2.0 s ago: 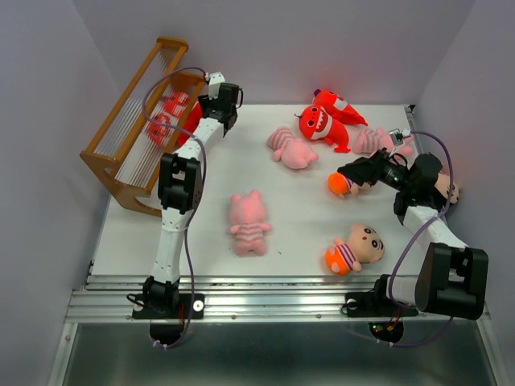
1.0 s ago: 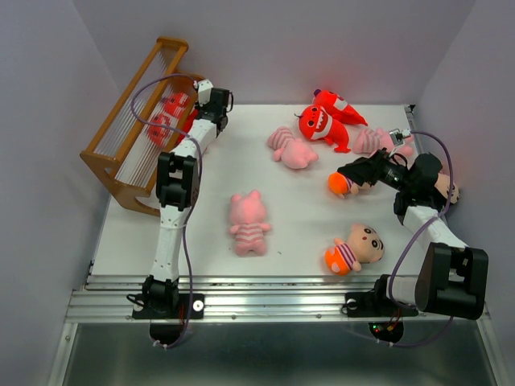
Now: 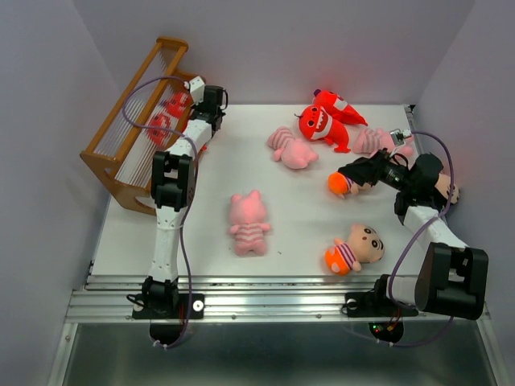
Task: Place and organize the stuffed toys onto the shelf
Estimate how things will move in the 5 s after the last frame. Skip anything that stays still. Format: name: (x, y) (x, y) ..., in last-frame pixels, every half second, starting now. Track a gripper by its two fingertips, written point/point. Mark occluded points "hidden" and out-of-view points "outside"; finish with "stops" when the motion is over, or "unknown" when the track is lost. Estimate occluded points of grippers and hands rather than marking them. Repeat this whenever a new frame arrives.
robot's left gripper: (211, 115)/(211, 115) (211, 113)/(211, 113) (212, 117)/(214, 116) (212, 120)/(221, 113) (213, 121)/(224, 116) (210, 133)/(222, 129) (204, 139)/(216, 135) (196, 142)/(206, 138) (193, 142)/(204, 137) (195, 142)/(198, 141) (198, 143)/(198, 143)

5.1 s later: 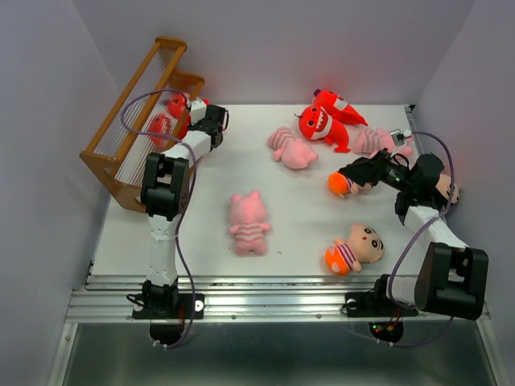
robot's left gripper: (199, 144)/(199, 144) (203, 145)/(203, 145) (208, 146)/(208, 146) (202, 149)/(215, 147) (206, 144)/(223, 143) (210, 134)/(226, 126) (203, 140)/(219, 124) (193, 143)/(205, 128) (193, 147)/(206, 133) (196, 142)/(214, 129) (198, 159)/(215, 148)

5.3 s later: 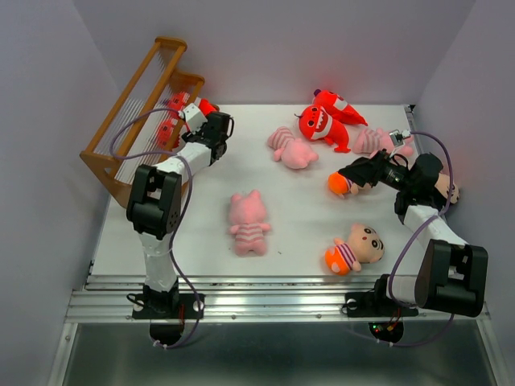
robot's left gripper: (200, 148)/(214, 136) (196, 147)/(207, 137) (196, 139)/(201, 135) (199, 137)/(199, 137) (195, 144)/(206, 136) (197, 139)/(206, 132) (201, 136)/(201, 136) (202, 144)/(202, 144) (204, 143)/(204, 143) (201, 144)/(218, 135) (196, 145)/(208, 138)

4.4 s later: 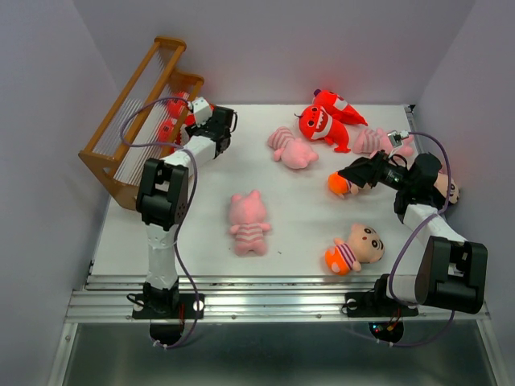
red shark plush: (184, 134) (185, 134) (186, 134) (204, 140) (252, 147) (282, 167) (298, 171) (309, 168) (320, 164) stops
robot's left gripper: (200, 144)/(217, 134) (197, 146)/(210, 138) (202, 143)/(202, 143) (217, 144)/(217, 144) (272, 155)/(272, 155) (292, 186)/(292, 186) (304, 197)/(304, 197) (321, 197)/(321, 197) (284, 192)/(308, 199) (283, 178)/(299, 178) (295, 167)/(308, 169)
robot's right gripper: (338, 171)/(344, 168) (340, 170)/(346, 168) (340, 170)/(346, 168) (339, 174)/(345, 169) (314, 187)/(320, 175) (319, 165)/(334, 165) (318, 164)/(328, 168) (309, 176)/(315, 177) (325, 165)/(325, 165) (325, 161)/(325, 161) (326, 166)/(326, 166)

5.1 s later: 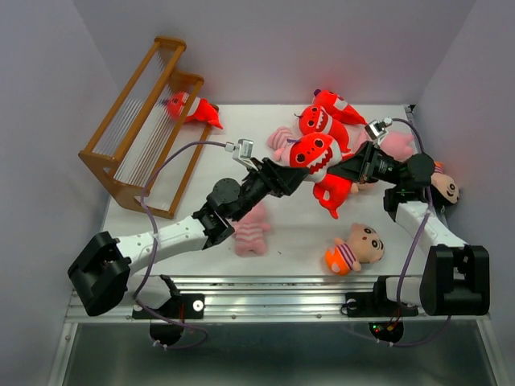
red shark plush: (321, 168) (315, 166) (297, 156) (287, 150) (296, 156) (300, 163) (300, 159) (300, 162) (302, 160) (260, 161) (218, 162)
robot's left gripper: (296, 166)/(308, 168) (307, 160)/(307, 160) (269, 149)/(269, 149) (282, 136)/(282, 136) (291, 148)/(291, 148) (280, 161)/(293, 158) (296, 192)/(314, 193) (291, 196)/(308, 195) (305, 192)/(306, 192) (283, 178)/(283, 178) (250, 162)/(250, 162)
robot's right gripper: (326, 166)/(325, 166) (323, 169)/(322, 170) (325, 153)/(331, 147) (312, 160)/(324, 142) (301, 153)/(312, 141) (303, 154)/(303, 154) (305, 151)/(306, 150) (305, 153)/(306, 152) (306, 153)/(306, 153) (326, 143)/(336, 139) (334, 148)/(346, 145)

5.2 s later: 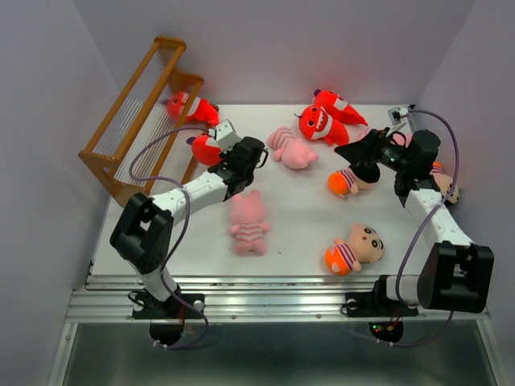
red shark plush: (214, 154) (207, 148) (200, 143) (189, 139) (181, 134) (178, 132) (178, 132) (177, 131) (175, 131) (181, 129) (184, 127)
robot's left gripper: (245, 155)/(245, 155) (232, 142)/(232, 142) (230, 146)/(230, 146) (215, 136)/(215, 136) (210, 134)/(210, 134) (207, 134)/(207, 134) (208, 138)/(208, 138) (206, 138)/(206, 138) (201, 138)/(201, 138) (210, 142)/(210, 142) (220, 140)/(220, 140)
robot's right gripper: (336, 147)/(348, 145) (341, 148)/(352, 146) (344, 148)/(355, 146) (346, 148)/(356, 148) (347, 148)/(357, 148) (348, 149)/(357, 149) stops

